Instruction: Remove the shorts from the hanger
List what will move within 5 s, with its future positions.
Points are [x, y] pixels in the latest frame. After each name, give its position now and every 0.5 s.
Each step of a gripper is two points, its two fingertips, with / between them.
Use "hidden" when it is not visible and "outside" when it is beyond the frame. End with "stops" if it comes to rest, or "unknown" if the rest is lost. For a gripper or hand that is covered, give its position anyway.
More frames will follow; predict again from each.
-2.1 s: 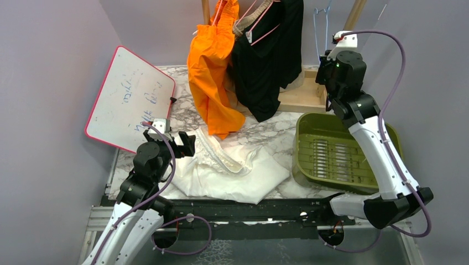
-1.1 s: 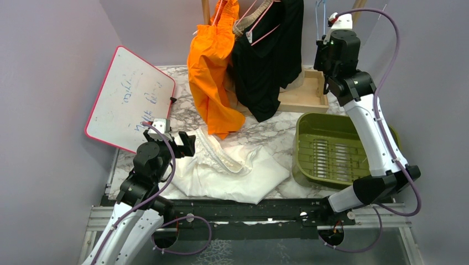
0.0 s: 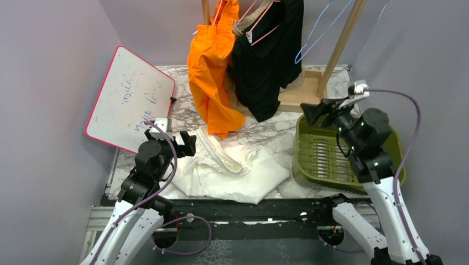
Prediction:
white shorts: [226, 170] [226, 170] [226, 170] [227, 169] [235, 161] [251, 145] [243, 163] [241, 164] [236, 162] [238, 160] [250, 157]
robot's right gripper: [301, 103]/[319, 99] [248, 166]/[255, 153] [211, 163]/[224, 149] [217, 166]/[221, 162] [238, 143]/[239, 142] [246, 131]/[247, 130] [250, 179]/[261, 172] [239, 174]/[258, 165] [227, 172]/[242, 165] [235, 169]/[236, 169] [250, 155]/[251, 155]

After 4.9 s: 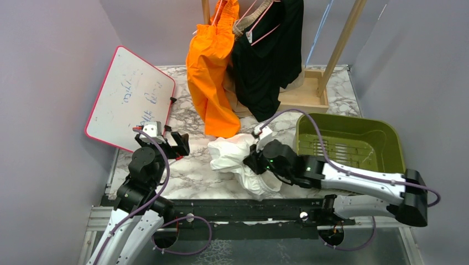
white shorts: [246, 163] [262, 142] [317, 108] [324, 139] [322, 150] [325, 148] [341, 147] [347, 150] stops
robot's right gripper: [245, 159]/[246, 159] [266, 137]/[267, 137] [325, 105]/[327, 105] [330, 133]/[331, 133] [317, 145]/[318, 145] [328, 136]/[329, 136] [361, 145]/[362, 146] [366, 147]/[367, 148] [351, 149]/[361, 160] [361, 133]/[377, 152] [358, 128]/[375, 145]

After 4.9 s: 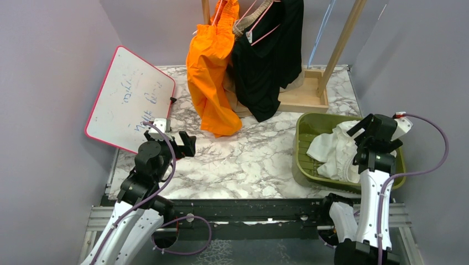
robot's right gripper: [358, 130]/[375, 147] [350, 129]/[365, 143] [350, 133]/[361, 143] [354, 133]/[369, 148] [338, 112]/[357, 121] [304, 122]/[312, 120] [246, 132]/[263, 126] [236, 85]/[260, 83] [242, 40]/[266, 45] [241, 29]/[257, 33] [241, 31]/[247, 32]

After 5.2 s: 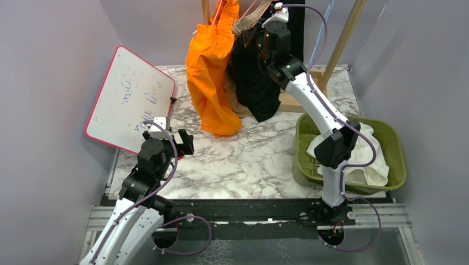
black shorts: [267, 57] [269, 57] [270, 57] [271, 57] [269, 72] [267, 92] [265, 132] [264, 143] stops
pink wire hanger: [268, 19] [271, 19] [273, 18] [276, 18] [273, 41] [269, 74] [261, 129] [258, 145] [255, 146] [254, 146] [259, 144]
robot's left gripper: [169, 136]/[191, 135] [169, 136]/[192, 135] [169, 136]/[192, 135] [169, 136]/[192, 135] [169, 136]/[192, 135] [169, 136]/[191, 135] [171, 136]/[193, 135] [211, 139]/[225, 140] [246, 158]/[261, 158] [254, 153]/[261, 151] [267, 151]/[267, 151]
robot's right gripper: [243, 33]/[244, 34] [255, 34]/[256, 35] [253, 36]/[254, 36] [254, 34]/[255, 34] [256, 44]/[257, 44] [262, 100]/[263, 100] [267, 158]/[267, 157] [265, 171]/[266, 171] [262, 172]/[262, 172] stops

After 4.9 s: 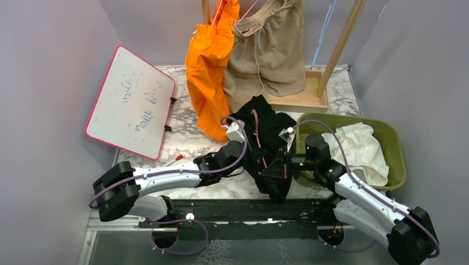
black shorts: [265, 146] [262, 146] [248, 149] [247, 152] [244, 158] [242, 164] [242, 167] [238, 165] stops
pink wire hanger: [259, 144] [254, 142] [246, 142] [246, 145] [245, 153] [245, 159] [245, 157] [237, 147] [237, 146] [237, 144] [236, 142]
robot's left gripper: [265, 152]/[266, 152] [254, 148]/[254, 148] [242, 148]/[242, 148] [244, 159]/[244, 159] [245, 163]/[245, 163] [242, 161]/[243, 162] [241, 161]/[241, 161] [229, 152]/[229, 152] [229, 150]/[229, 150] [229, 149]/[229, 149] [224, 151]/[224, 151]
robot's right gripper: [262, 173]/[262, 172] [264, 165]/[269, 158] [269, 150]/[277, 139] [265, 145]/[273, 130] [255, 148]/[258, 139] [255, 151]/[255, 150] [255, 153]/[258, 145] [258, 144]/[266, 136] [248, 142]/[259, 135] [255, 131]/[256, 130] [262, 126]/[262, 126]

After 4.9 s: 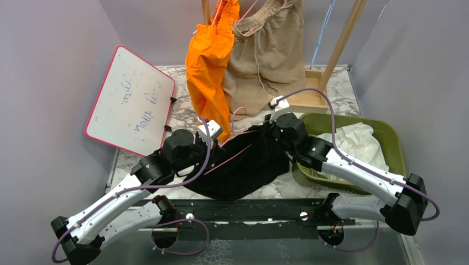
pink wire hanger: [236, 142] [235, 141] [230, 135] [233, 135] [235, 143] [241, 145] [246, 143] [249, 135] [255, 131] [257, 131] [250, 125]
robot's left gripper: [225, 150]/[225, 150] [220, 152]/[221, 152] [215, 151]/[215, 151] [216, 149]/[216, 149] [224, 156]/[225, 156] [230, 158]/[230, 158] [231, 159]/[231, 159] [227, 156]/[231, 159] [214, 151]/[229, 157] [219, 158]/[232, 164] [231, 164]/[231, 164]
robot's right gripper: [262, 126]/[262, 126] [266, 120]/[267, 120] [269, 122]/[270, 122] [267, 129]/[267, 129] [265, 145]/[273, 145] [238, 160]/[243, 160] [226, 144]/[229, 144] [226, 139]/[226, 139] [240, 121]/[240, 121] stops

